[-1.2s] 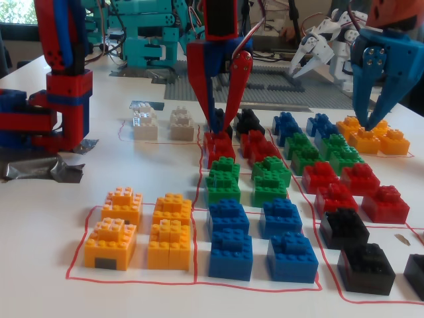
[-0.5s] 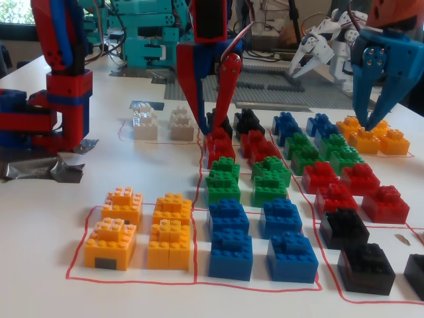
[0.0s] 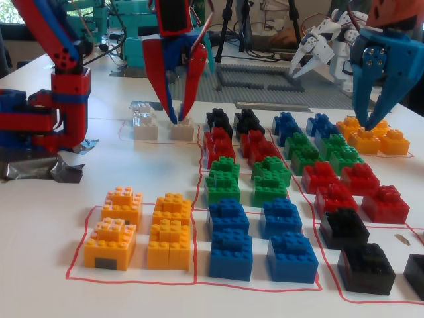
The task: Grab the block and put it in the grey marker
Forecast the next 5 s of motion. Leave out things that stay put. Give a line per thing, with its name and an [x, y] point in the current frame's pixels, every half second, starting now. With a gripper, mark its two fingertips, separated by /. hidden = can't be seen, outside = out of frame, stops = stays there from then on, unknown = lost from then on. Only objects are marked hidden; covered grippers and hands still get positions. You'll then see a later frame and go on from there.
white block: [146, 127] [146, 127] [146, 127] [146, 127] [145, 127] [145, 126] [151, 117] [166, 93] [168, 78] [143, 85] [139, 91]
left gripper: [175, 123]/[181, 121] [152, 123]/[191, 112] [136, 107]/[178, 93] [128, 120]/[168, 110] [128, 130]/[161, 122] [132, 136]/[159, 128] [137, 127]/[165, 120] [153, 102]/[179, 94] [160, 88]/[178, 77] [143, 95]/[151, 85] [140, 100]/[146, 90]

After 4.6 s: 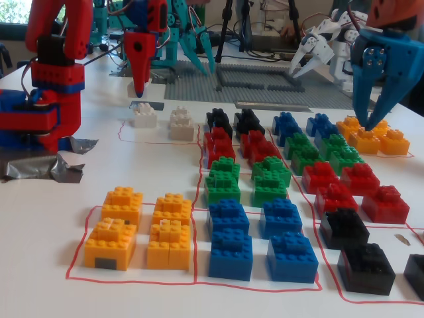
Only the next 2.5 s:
white block: [138, 87] [140, 91] [141, 96] stops
left gripper: [139, 97]/[145, 87] [140, 101]/[146, 91] [140, 104]/[146, 95] [143, 93]/[149, 83] [150, 71]/[157, 61] [164, 50]/[171, 42]
right gripper: [364, 127]/[369, 130] [364, 127]/[369, 130] [364, 127]/[369, 130] [366, 129]/[371, 133] [371, 135]/[376, 138] [380, 140]/[384, 144]

